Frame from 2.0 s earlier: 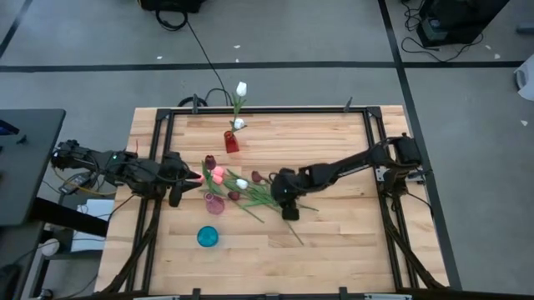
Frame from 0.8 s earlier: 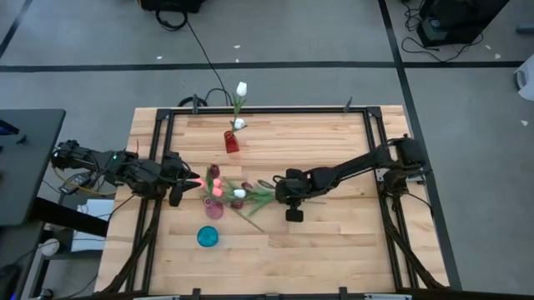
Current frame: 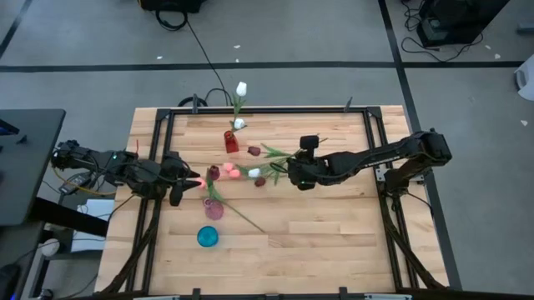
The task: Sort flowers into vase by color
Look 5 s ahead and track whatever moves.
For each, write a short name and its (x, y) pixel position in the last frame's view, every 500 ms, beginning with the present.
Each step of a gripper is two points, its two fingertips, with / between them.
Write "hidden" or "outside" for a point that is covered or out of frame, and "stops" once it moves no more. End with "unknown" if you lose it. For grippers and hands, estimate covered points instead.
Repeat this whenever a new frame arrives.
dark red tulip: (278, 151) (279, 159) (288, 161) (290, 162) (290, 162) (290, 162) (290, 162) (290, 162) (285, 144) (273, 137) (260, 133)
dark red tulip: (279, 169) (279, 172) (285, 178) stops
white tulip: (277, 166) (279, 168) (285, 173) stops
robot's left gripper: (200, 176)/(201, 183) (200, 176)/(201, 183) (199, 177)/(200, 185) (199, 178)/(200, 185) (199, 178)/(200, 185) (199, 178)/(200, 185) (198, 178)/(199, 185) (198, 178)/(199, 185) (203, 171)/(204, 179) (209, 156)/(212, 165) (216, 133)/(219, 143)
robot's right gripper: (297, 156)/(297, 155) (297, 159)/(297, 157) (311, 167)/(312, 158) (289, 180)/(289, 171) (284, 160)/(286, 151) (276, 158)/(277, 150) (276, 160)/(277, 152) (281, 160)/(281, 157) (273, 145)/(273, 144) (261, 142)/(261, 140) (254, 139)/(253, 137)

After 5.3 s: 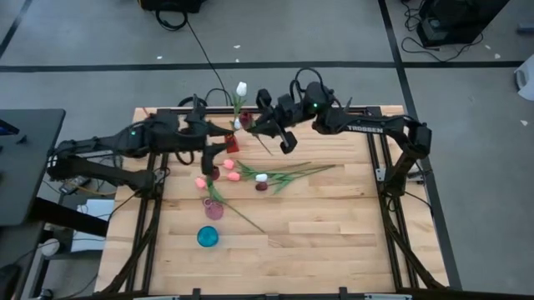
dark red tulip: (253, 130) (256, 117) (239, 115) (219, 115) (198, 116) (167, 141) (183, 160) (195, 172) (196, 178) stops
robot's left gripper: (233, 131)/(235, 141) (250, 130)/(251, 140) (256, 128)/(257, 138) (257, 130)/(257, 131) (210, 124)/(210, 125) (183, 155)/(183, 156) (195, 173)/(195, 173) (202, 190)/(201, 191) (203, 192)/(202, 192) (201, 185)/(201, 186) (201, 183)/(201, 183)
robot's right gripper: (248, 128)/(247, 127) (253, 115)/(252, 113) (253, 119)/(252, 117) (254, 127)/(251, 122) (295, 125)/(282, 112) (303, 138)/(295, 125) (294, 147)/(290, 135) (293, 158)/(290, 145) (292, 162)/(290, 149) (286, 161)/(286, 149) (286, 160)/(286, 148)

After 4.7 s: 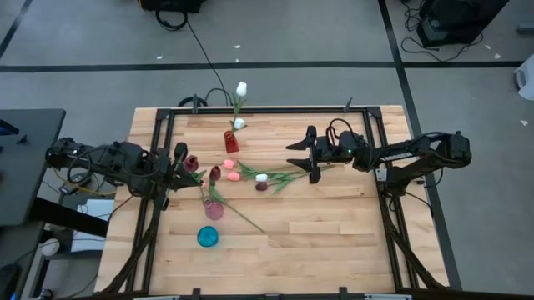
dark red tulip: (197, 177) (199, 176) (209, 183) (209, 186) stops
dark red tulip: (285, 178) (285, 178) (285, 178) (285, 178) (285, 178) (285, 178) (284, 179) (281, 180) (281, 180) (280, 180) (273, 187)
dark red tulip: (213, 185) (213, 185) (212, 185) (210, 189) (209, 197) stops
robot's left gripper: (202, 182)/(202, 183) (202, 182)/(202, 183) (210, 194)/(209, 194) (208, 197)/(206, 203) (197, 201)/(194, 207) (196, 178)/(196, 184) (199, 182)/(198, 188) (196, 185)/(195, 191) (195, 185)/(194, 191) (195, 190)/(193, 196) (192, 188)/(190, 194)
robot's right gripper: (286, 160)/(286, 148) (286, 160)/(286, 148) (286, 160)/(286, 148) (286, 161)/(285, 149) (284, 163)/(283, 152) (293, 179)/(293, 168) (298, 185)/(298, 177) (293, 183)/(292, 175) (289, 184)/(289, 176) (293, 181)/(293, 181) (297, 197)/(297, 196)

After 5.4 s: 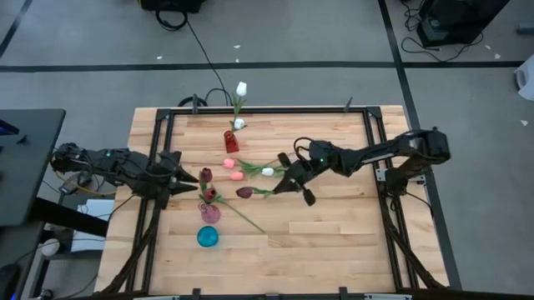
dark red tulip: (268, 192) (239, 167) (224, 151) (218, 152) (212, 152) (211, 153) (209, 153) (200, 154) (186, 156) (173, 158) (184, 169)
robot's left gripper: (199, 183)/(197, 189) (202, 155)/(204, 163) (210, 152)/(211, 157) (220, 152)/(220, 156) (224, 154)/(225, 158) (225, 152)/(226, 159) (228, 155)/(228, 156) (207, 152)/(207, 152) (182, 173)/(182, 174) (190, 181)/(190, 182) (198, 193)/(198, 193)
robot's right gripper: (273, 193)/(273, 193) (238, 166)/(237, 165) (225, 153)/(225, 152) (220, 153)/(219, 152) (219, 153)/(219, 152) (218, 154)/(218, 153) (219, 156)/(219, 154) (238, 160)/(237, 154) (275, 160)/(275, 154) (291, 158)/(292, 152) (291, 158)/(292, 153)

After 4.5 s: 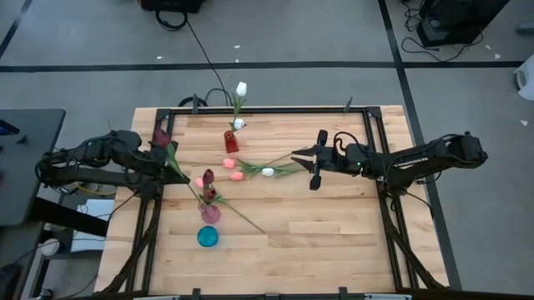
dark red tulip: (173, 158) (184, 169) (192, 179) (194, 190) (197, 204) (199, 214) stops
pink tulip: (261, 167) (261, 167) (261, 167) (261, 167) (261, 167) (261, 167) (261, 167) (261, 167) (263, 164) (266, 151) (254, 151)
robot's left gripper: (190, 181)/(190, 182) (198, 193)/(198, 193) (202, 192)/(199, 198) (199, 198)/(194, 206) (194, 206)/(188, 213) (188, 198)/(183, 206) (197, 173)/(196, 183) (196, 170)/(195, 179) (196, 170)/(195, 179) (187, 150)/(188, 158) (199, 151)/(200, 161)
robot's right gripper: (291, 158)/(292, 152) (291, 158)/(292, 153) (291, 157)/(292, 152) (289, 162)/(290, 157) (289, 160)/(290, 155) (289, 159)/(290, 154) (277, 176)/(278, 171) (274, 164)/(274, 155) (279, 162)/(279, 157) (285, 150)/(285, 150) (279, 160)/(279, 159)

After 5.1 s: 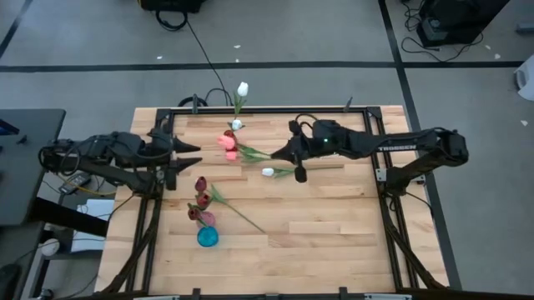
pink tulip: (252, 151) (232, 139) (224, 135) (198, 137) (176, 189) (162, 243) (149, 249) (150, 244) (161, 237) (167, 237) (169, 237)
robot's left gripper: (201, 149)/(202, 158) (220, 132)/(222, 143) (234, 136)/(235, 147) (230, 138)/(230, 138) (178, 214)/(177, 215) (171, 261)/(170, 262) (167, 252)/(167, 253) (170, 248)/(170, 249) (183, 236)/(183, 237) stops
robot's right gripper: (272, 158)/(272, 157) (245, 146)/(245, 146) (236, 142)/(236, 142) (238, 150)/(238, 146) (273, 168)/(272, 161) (284, 165)/(284, 158) (282, 164)/(282, 158) (281, 164)/(281, 157) (272, 173)/(273, 166) stops

